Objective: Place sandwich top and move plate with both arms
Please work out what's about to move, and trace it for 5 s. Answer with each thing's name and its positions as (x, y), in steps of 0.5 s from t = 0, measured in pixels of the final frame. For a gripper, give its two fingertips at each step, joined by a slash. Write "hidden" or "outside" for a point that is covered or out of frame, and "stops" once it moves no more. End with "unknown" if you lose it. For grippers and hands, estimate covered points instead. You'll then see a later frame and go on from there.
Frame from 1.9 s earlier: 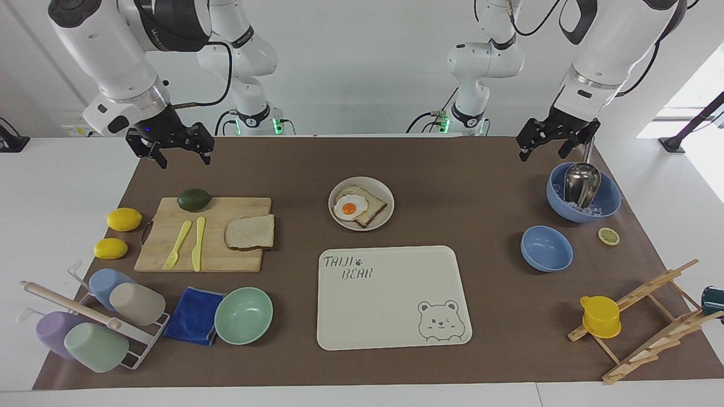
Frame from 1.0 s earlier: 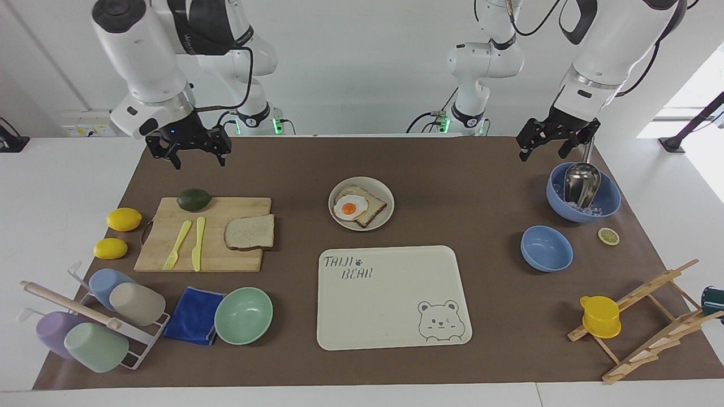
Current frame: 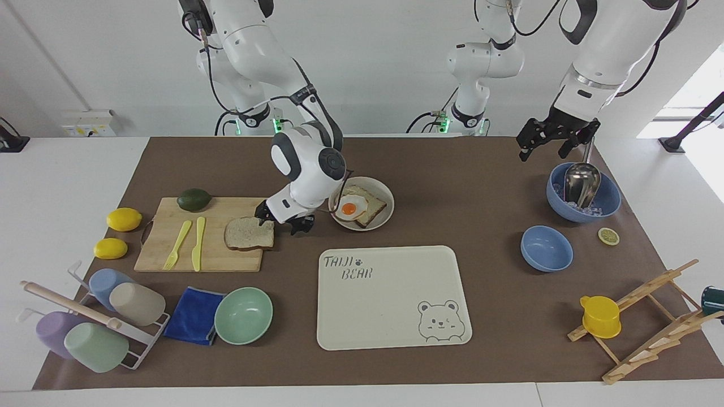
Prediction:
plain bread slice: (250, 232) (250, 232) (247, 233) (250, 230) (284, 214) (314, 209) (341, 204) (351, 204) stops
robot's right gripper: (261, 223)/(290, 232) (253, 224)/(282, 233) (254, 225)/(272, 230) (264, 221)/(268, 222) (295, 203)/(298, 204) (332, 190)/(336, 190) (356, 191)/(359, 191) (364, 193)/(367, 193) (365, 195)/(371, 195) (358, 193)/(382, 195) (316, 203)/(349, 207)

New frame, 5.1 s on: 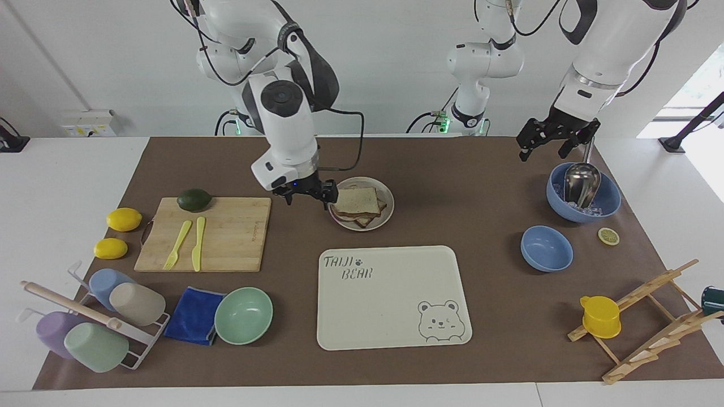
robot's left gripper: (526, 158)/(562, 155) (526, 158)/(562, 155) (526, 158)/(561, 155) (493, 170)/(527, 168) (446, 188)/(478, 186) (412, 199)/(442, 199) (396, 201)/(424, 202) (389, 204)/(416, 205) (387, 207)/(412, 208) (383, 208)/(404, 209) (388, 210)/(396, 210)
robot's right gripper: (295, 202)/(328, 207) (245, 178)/(280, 184) (202, 171)/(240, 174) (174, 168)/(212, 170) (180, 166)/(219, 167) (169, 166)/(207, 166) (160, 168)/(198, 169) stops

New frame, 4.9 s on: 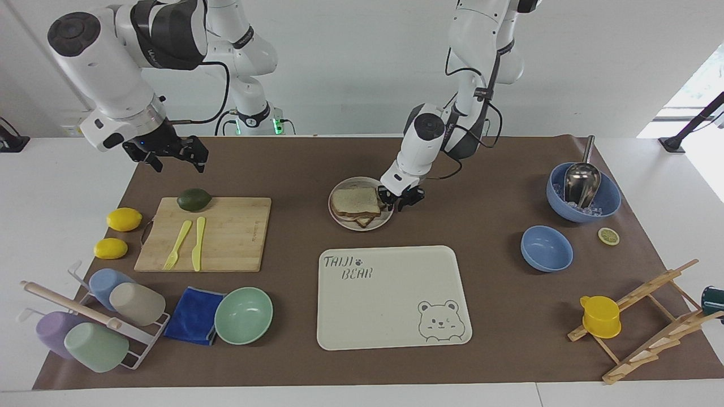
plain bread slice: (355, 202) (357, 204) (357, 206) (365, 215) (375, 230) (386, 264) (393, 289) stops
round white plate: (361, 203) (362, 206) (362, 208) (371, 215) (382, 230) (391, 263) (396, 289) stops
bread slice with fried egg: (360, 206) (360, 208) (361, 211) (370, 219) (380, 234) (390, 268) (395, 293) stops
robot's left gripper: (387, 209)/(397, 210) (390, 209)/(392, 209) (390, 209)/(392, 209) (402, 212)/(404, 212) (412, 222)/(414, 222) (426, 255)/(428, 255) (430, 280)/(431, 280) (424, 284)/(433, 282) (445, 287)/(472, 282) (502, 254)/(533, 248) (515, 202)/(547, 196)

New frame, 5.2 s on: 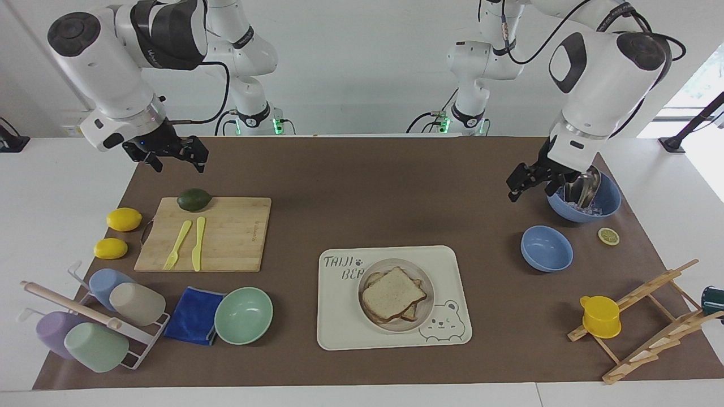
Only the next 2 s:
robot's left gripper: (521, 181)/(555, 176) (529, 156)/(563, 153) (520, 158)/(554, 156) (523, 159)/(559, 156) (525, 159)/(560, 156)

